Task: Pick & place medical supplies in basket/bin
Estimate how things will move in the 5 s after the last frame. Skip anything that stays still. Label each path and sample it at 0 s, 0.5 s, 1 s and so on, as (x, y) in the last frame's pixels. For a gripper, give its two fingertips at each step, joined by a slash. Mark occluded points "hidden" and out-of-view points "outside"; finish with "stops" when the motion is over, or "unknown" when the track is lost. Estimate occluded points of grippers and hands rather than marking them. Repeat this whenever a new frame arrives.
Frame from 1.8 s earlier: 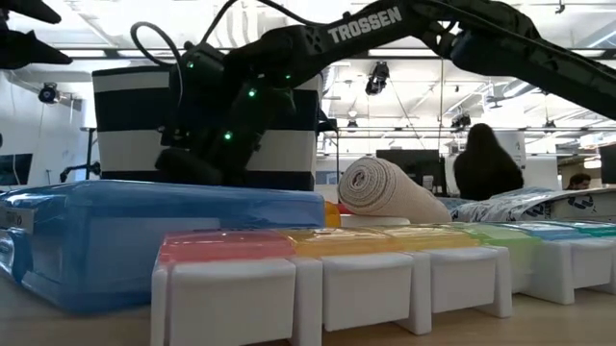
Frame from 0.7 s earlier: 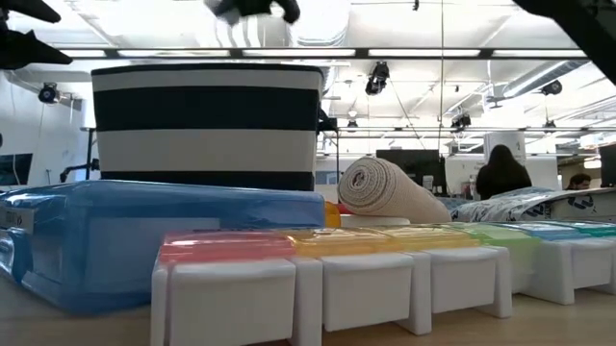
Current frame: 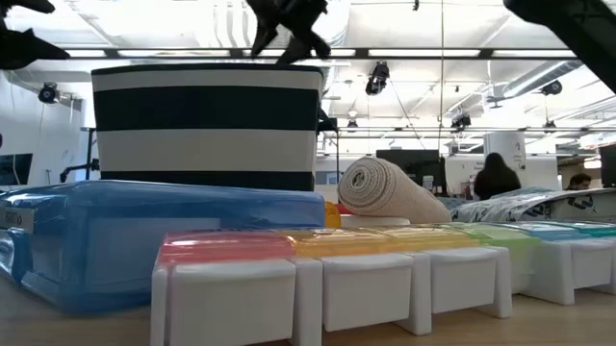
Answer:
robot's left gripper: (64, 57)/(54, 17) (126, 53)/(123, 19) (185, 28)/outside (144, 78)/(124, 55) (122, 170)/(93, 163) (124, 218)/(89, 221) (124, 227)/(100, 229) (159, 153)/(149, 148) (237, 7)/outside (219, 70)/(227, 68) (206, 59)/(215, 57)
robot's right gripper: (249, 52)/(270, 64) (285, 20)/(303, 30) (308, 29)/(321, 35) (312, 32)/(324, 37) (317, 35)/(328, 39) (317, 36)/(328, 39) (317, 36)/(328, 40) (321, 23)/(326, 28) outside (362, 9)/(361, 18) (353, 98)/(352, 103)

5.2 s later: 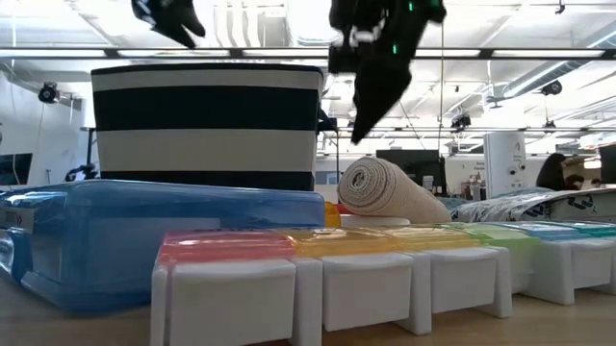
red bandage roll: (352, 210) (352, 210) hidden (352, 208) (337, 102) (313, 12) (264, 59) hidden hidden hidden hidden
robot's left gripper: (190, 42)/(201, 34) (164, 40)/(177, 28) (176, 51)/(188, 43) (177, 39)/(190, 27) (156, 29)/(172, 11) (155, 29)/(170, 9) (150, 46)/(161, 31) (185, 60)/(192, 54) (191, 48)/(198, 41) (178, 16)/(188, 2) outside
robot's right gripper: (353, 143)/(352, 145) (339, 216)/(334, 207) (334, 236)/(334, 231) (347, 230)/(346, 227) (341, 127)/(341, 130) outside/(297, 9) (265, 73)/(275, 82) (344, 73)/(340, 82) (449, 120)/(415, 130) (427, 179)/(380, 177) (419, 221)/(379, 212)

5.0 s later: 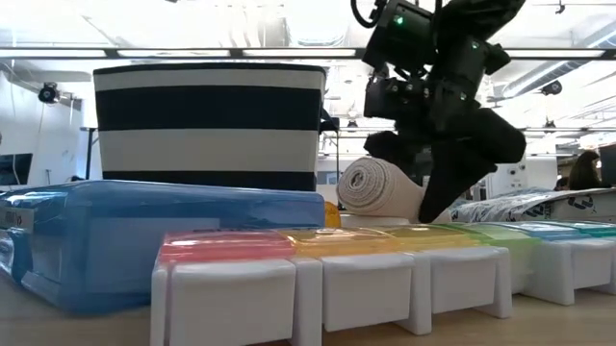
beige elastic bandage roll: (391, 193) (377, 171) (335, 69) (289, 38) hidden hidden hidden hidden hidden hidden hidden
printed white plastic package: (544, 209) (544, 209) (544, 209) (544, 209) (544, 209) (544, 209) (539, 209) (526, 209) (514, 209) (497, 210) (475, 210)
robot's left gripper: outside outside outside outside (152, 6)/outside (179, 18)/(190, 1) (191, 29)/(203, 14) (196, 13)/outside outside outside (192, 6)/outside
robot's right gripper: (419, 221)/(379, 212) (394, 209)/(385, 210) (334, 39)/(337, 45) (273, 44)/(282, 54) (266, 52)/(277, 63) (337, 70)/(345, 83) (455, 127)/(477, 140) (528, 184)/(568, 199) (496, 202)/(531, 226) (462, 200)/(489, 226) (438, 207)/(462, 235)

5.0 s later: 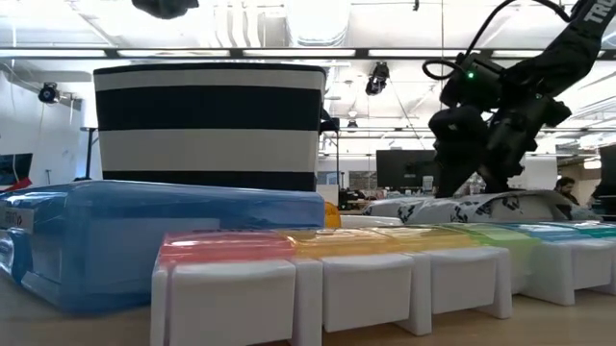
printed white plastic package: (475, 210) (459, 210) (450, 204) (437, 204) (416, 200) hidden hidden hidden hidden hidden hidden
blue plastic case: (154, 242) (154, 242) (154, 242) (154, 242) (142, 244) (138, 245) stops
orange pill bottle: (327, 220) (327, 220) (327, 220) (327, 219) (317, 219) stops
robot's left gripper: (192, 6)/outside (296, 92)/(299, 82) (371, 185)/(380, 178) (378, 192)/(387, 187) (347, 150)/(355, 146) outside outside outside (116, 46)/(121, 39) (122, 50)/(127, 40) (120, 55)/(124, 44)
robot's right gripper: (438, 207)/(462, 235) (427, 200)/(447, 230) (414, 183)/(430, 216) (400, 184)/(415, 221) (394, 188)/(399, 200) (364, 43)/(364, 43) outside (268, 70)/(273, 76) (334, 39)/(339, 58) (533, 70)/(515, 92) outside

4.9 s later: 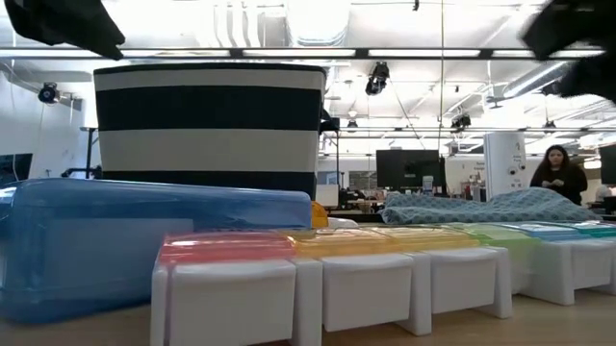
small white packet: hidden hidden hidden hidden (426, 33) (308, 39) hidden hidden hidden hidden hidden
robot's left gripper: (120, 55)/(124, 45) (122, 53)/(125, 42) (122, 52)/(126, 40) (127, 35)/(130, 21) (128, 30)/(132, 16) (123, 38)/(126, 26) (121, 47)/(124, 36) (110, 68)/(112, 58) (93, 96)/(91, 88) (64, 157)/(58, 154) (49, 179)/(41, 179)
robot's right gripper: outside outside outside outside (474, 119)/(487, 134) (285, 15)/(296, 35) (257, 34)/(272, 55) (344, 50)/(346, 68) (392, 115)/(382, 125) (343, 170)/(349, 179) (292, 199)/(325, 218)

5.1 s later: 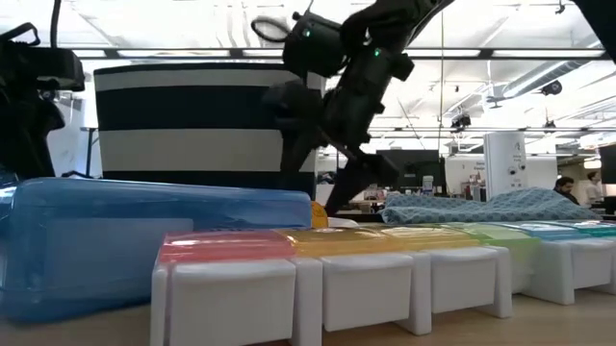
white gauze packet: hidden hidden hidden (335, 220) (344, 160) hidden (238, 56) hidden hidden hidden hidden
robot's left gripper: (48, 179)/(39, 179) (45, 178)/(37, 176) (45, 175)/(38, 173) (57, 171)/(51, 169) (63, 159)/(59, 154) (79, 121)/(80, 110) (89, 111)/(92, 98) (110, 121)/(106, 112) (169, 162)/(166, 163) (181, 149)/(164, 148) (190, 186)/(174, 192)
robot's right gripper: (283, 191)/(323, 215) (290, 216)/(334, 231) (295, 232)/(339, 238) (325, 238)/(339, 239) (346, 169)/(348, 169) outside/(285, 1) (239, 42)/(249, 53) (286, 45)/(296, 56) (364, 78)/(374, 88) (369, 88)/(380, 97) (379, 107)/(389, 114)

